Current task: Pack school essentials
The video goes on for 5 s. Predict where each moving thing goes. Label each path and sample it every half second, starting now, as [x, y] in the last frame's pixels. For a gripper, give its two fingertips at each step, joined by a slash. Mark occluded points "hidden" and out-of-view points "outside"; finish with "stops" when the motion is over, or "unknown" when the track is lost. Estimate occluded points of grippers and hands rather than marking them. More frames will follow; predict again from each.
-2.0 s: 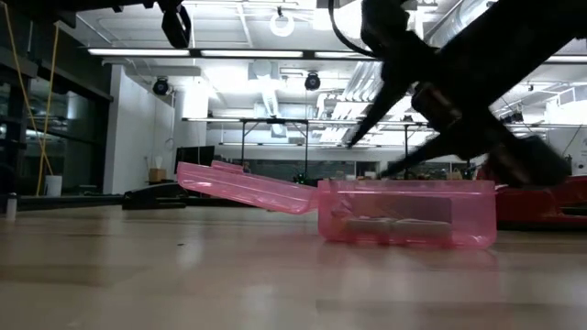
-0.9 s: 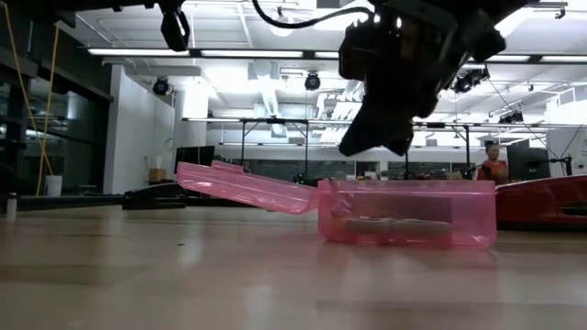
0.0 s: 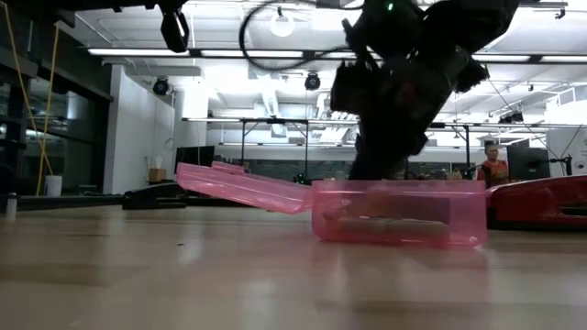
robot's left gripper: outside outside [222, 5]/[222, 5] [223, 9]/[223, 9] [223, 10]/[223, 10] [249, 73]/[252, 67] [265, 162]/[279, 156] [263, 203]/[279, 199] [260, 210]/[270, 209] [261, 210]/[261, 210] [269, 163]/[269, 163]
robot's right gripper: [344, 193]/[344, 193] [373, 134]/[373, 134] [371, 32]/[371, 32] [370, 15]/[370, 15] [371, 16]/[371, 16] [371, 21]/[371, 21] [371, 30]/[371, 30] [371, 40]/[371, 40] [371, 40]/[371, 40] [371, 41]/[371, 41] [372, 46]/[372, 46]

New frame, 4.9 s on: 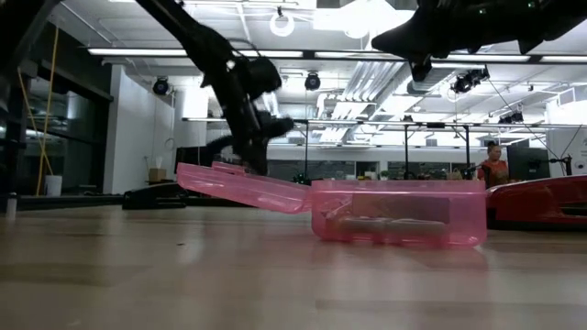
small yellowish clip: hidden [274, 39] hidden hidden [327, 67] [386, 165] [372, 173] hidden hidden hidden hidden
robot's left gripper: [264, 178]/[264, 178] [275, 47]/[275, 47] outside outside [336, 83]/[336, 83] [379, 169]/[379, 169] [364, 180]/[368, 174] [307, 61]/[310, 44] [238, 7]/outside [235, 9]/outside [238, 30]/[239, 13]
robot's right gripper: [371, 44]/[371, 44] [372, 47]/[372, 47] [372, 24]/[372, 24] [372, 24]/[372, 24] [372, 25]/[372, 25] [372, 26]/[372, 26] [372, 26]/[372, 26] [371, 18]/[371, 18] stops

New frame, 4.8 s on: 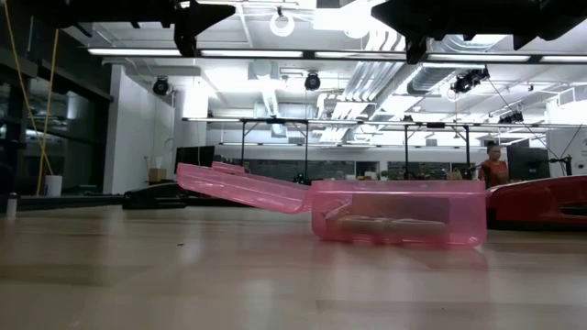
purple sticky note pad: hidden hidden hidden hidden hidden [269, 183] [256, 64] hidden hidden [285, 6] [309, 3]
robot's left gripper: [235, 8]/outside [259, 89]/[265, 78] [280, 174]/[288, 171] [286, 203]/[293, 203] [278, 211]/[283, 213] [276, 199]/[276, 199] [279, 89]/[279, 88] outside outside [295, 11]/[295, 11] [313, 8]/[313, 8]
robot's right gripper: [370, 14]/[370, 14] [370, 16]/[370, 16] [370, 19]/[370, 19] [369, 23]/[369, 23] [369, 25]/[369, 25] [369, 25]/[369, 25] [369, 30]/[369, 30] [370, 22]/[370, 22] [370, 19]/[370, 19] outside/[333, 16] outside/[322, 14]

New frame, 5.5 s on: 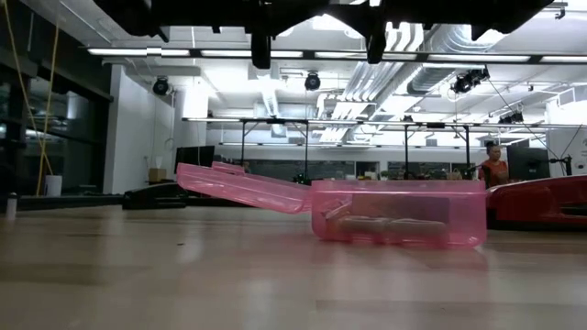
purple sticky note pad: [327, 1] [350, 1] [374, 1] [391, 3] [401, 62] [413, 126] [425, 196] [425, 205] [423, 211] [418, 210] [413, 210]
robot's left gripper: [326, 4]/[326, 4] [326, 11]/[326, 8] outside outside outside outside outside outside outside [227, 62]/[227, 62] [229, 46]/[229, 46]
robot's right gripper: outside/[321, 9] outside outside [382, 1]/[382, 1] outside [401, 126]/[401, 126] [408, 190]/[408, 190] [415, 166]/[423, 188] [425, 124]/[426, 135] [458, 195]/[459, 196] [422, 195]/[422, 195]

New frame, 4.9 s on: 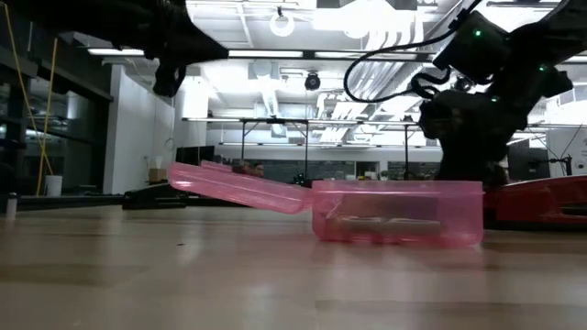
purple sticky note pad: [414, 210] [408, 210] [403, 210] stops
robot's left gripper: [229, 56]/[229, 56] outside outside outside [138, 22]/[138, 22] [135, 64]/[135, 64] stops
robot's right gripper: [434, 202]/[434, 202] [391, 127]/[391, 127] outside outside outside outside outside [468, 43]/[468, 43] [456, 86]/[456, 86] stops

